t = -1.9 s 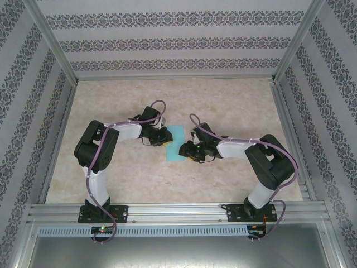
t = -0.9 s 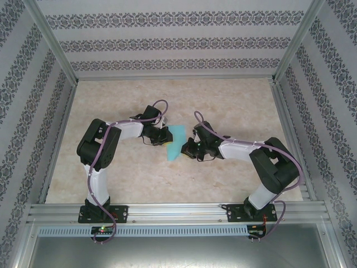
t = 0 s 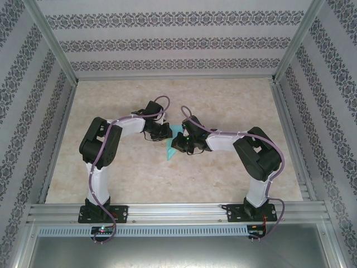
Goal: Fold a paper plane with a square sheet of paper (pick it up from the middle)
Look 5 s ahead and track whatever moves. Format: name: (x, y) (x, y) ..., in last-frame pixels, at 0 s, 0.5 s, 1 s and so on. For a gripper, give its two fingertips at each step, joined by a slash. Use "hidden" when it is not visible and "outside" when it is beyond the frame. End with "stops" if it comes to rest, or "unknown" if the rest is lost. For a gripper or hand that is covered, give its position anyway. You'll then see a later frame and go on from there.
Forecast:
robot's left gripper: (170, 138)/(172, 137) (170, 138)/(171, 137) (170, 138)/(171, 137) (171, 138)/(171, 138) (171, 138)/(171, 138) (164, 135)/(167, 134) (156, 132)/(158, 131) (169, 138)/(169, 138) (169, 140)/(169, 140) (168, 143)/(169, 143) (167, 145)/(168, 145)

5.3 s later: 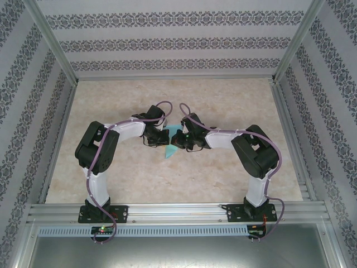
robot's right gripper: (172, 143)/(172, 143) (177, 143)/(177, 143) (190, 137)/(191, 137) (178, 143)/(178, 143) (193, 135)/(193, 135) (174, 148)/(174, 148) (170, 154)/(170, 154) (169, 156)/(170, 156) (166, 157)/(166, 157) (169, 154)/(169, 154) (178, 147)/(178, 147)

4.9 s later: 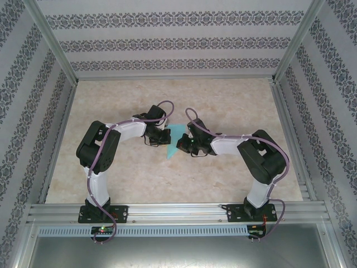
robot's left gripper: (169, 144)/(169, 144) (169, 143)/(169, 143) (169, 143)/(169, 143) (170, 145)/(171, 145) (172, 154)/(172, 154) (170, 157)/(170, 157) (165, 159)/(166, 159) (169, 159)/(169, 158) (169, 154)/(170, 154) stops

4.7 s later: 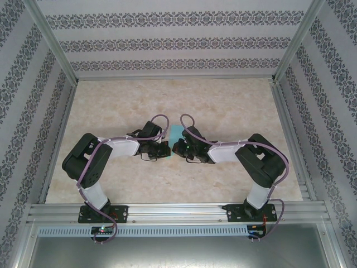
turquoise sheet of paper: (178, 140) (178, 140) (178, 140) (178, 140) (178, 140) (178, 140) (178, 139) (178, 139) (179, 135) (188, 123) (194, 137)
robot's left gripper: (169, 155)/(170, 155) (169, 155)/(169, 155) (169, 155)/(170, 155) (171, 146)/(175, 145) (171, 145)/(172, 145) (169, 146)/(171, 146) (168, 143)/(171, 142) (167, 142)/(170, 141) (164, 142)/(168, 141) (156, 131)/(169, 129) (165, 133)/(180, 138)
robot's right gripper: (174, 149)/(174, 149) (176, 149)/(176, 149) (192, 138)/(192, 139) (189, 134)/(195, 138) (183, 139)/(190, 144) (181, 139)/(187, 144) (184, 139)/(190, 144) (178, 140)/(182, 143) (178, 141)/(178, 141) (187, 126)/(187, 126) (193, 135)/(193, 135)

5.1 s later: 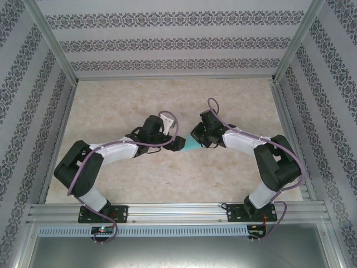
turquoise sheet of paper: (195, 140) (195, 139) (195, 140) (197, 141) (203, 144) (201, 144) (194, 142) (191, 138) stops
robot's left gripper: (169, 134)/(184, 141) (181, 141)/(190, 150) (187, 143)/(191, 149) (189, 147)/(190, 149) (195, 143)/(195, 144) (194, 148)/(194, 148) (186, 147)/(187, 147) (183, 142)/(184, 142) stops
robot's right gripper: (194, 136)/(194, 136) (195, 138)/(196, 139) (194, 140)/(195, 142) (193, 137)/(197, 143) (204, 127)/(212, 136) (205, 136)/(212, 142) (194, 138)/(201, 143) (189, 135)/(195, 139) stops

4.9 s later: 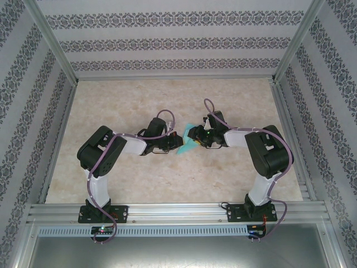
robot's left gripper: (184, 143)/(184, 143) (181, 144)/(184, 142) (178, 145)/(182, 144) (179, 149)/(182, 148) (180, 147)/(183, 146) (181, 149)/(183, 149) (181, 150)/(183, 149) (185, 138)/(187, 138) (186, 141)/(187, 140) stops

